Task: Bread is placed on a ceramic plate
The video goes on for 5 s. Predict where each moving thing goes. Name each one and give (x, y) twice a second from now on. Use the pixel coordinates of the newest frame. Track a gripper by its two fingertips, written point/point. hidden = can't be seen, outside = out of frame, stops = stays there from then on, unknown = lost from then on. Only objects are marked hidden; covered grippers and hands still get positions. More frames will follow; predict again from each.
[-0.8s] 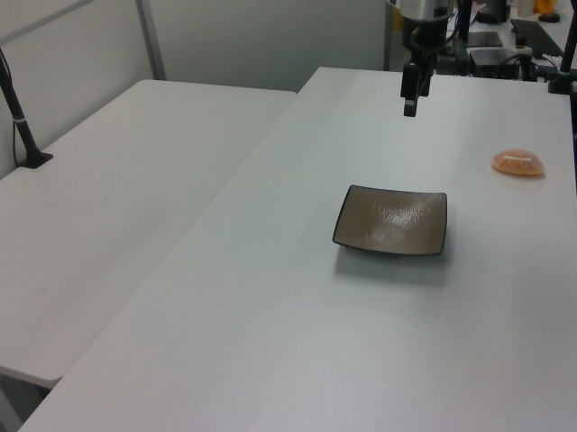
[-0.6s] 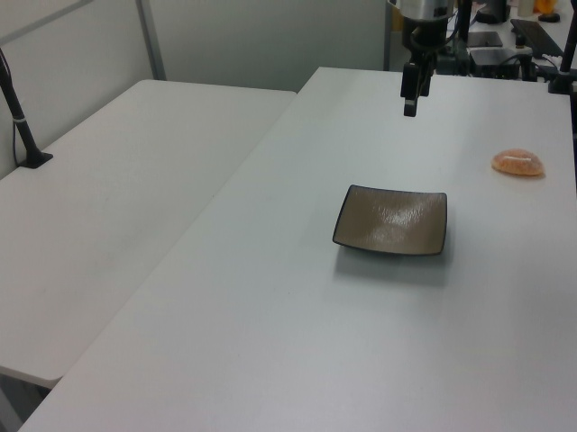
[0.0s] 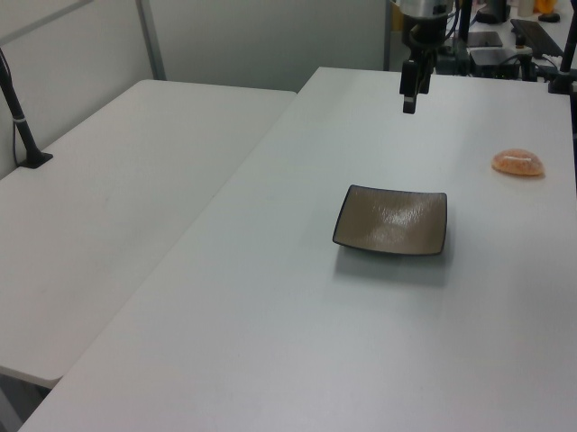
bread roll: (518, 163) (518, 163) (518, 163) (518, 163) (518, 163) (518, 163) (518, 163) (520, 161) (511, 154) (480, 137) (442, 128)
gripper: (422, 94)/(409, 112) (426, 89)/(413, 106) (490, 75)/(474, 89) (521, 87)/(502, 100) (532, 109)/(514, 126) (527, 121)/(515, 140) (524, 137)/(513, 157) (519, 148)/(512, 162) (515, 152)/(512, 158) (475, 129)/(470, 133) (440, 120)/(433, 121)

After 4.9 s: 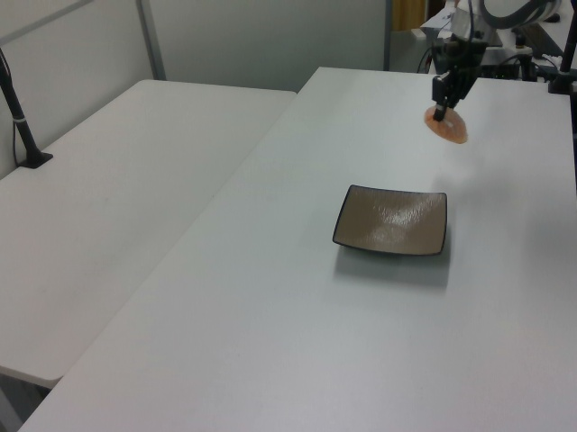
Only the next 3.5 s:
bread roll: (445, 124) (423, 145) (398, 178) (381, 206) (379, 218) stops
gripper: (445, 119)/(438, 120) (423, 133)/(415, 135) (398, 172)/(389, 175) (377, 201)/(367, 204) (384, 200)/(360, 208) (381, 179)/(353, 187) (427, 129)/(411, 143) (439, 92)/(428, 108)

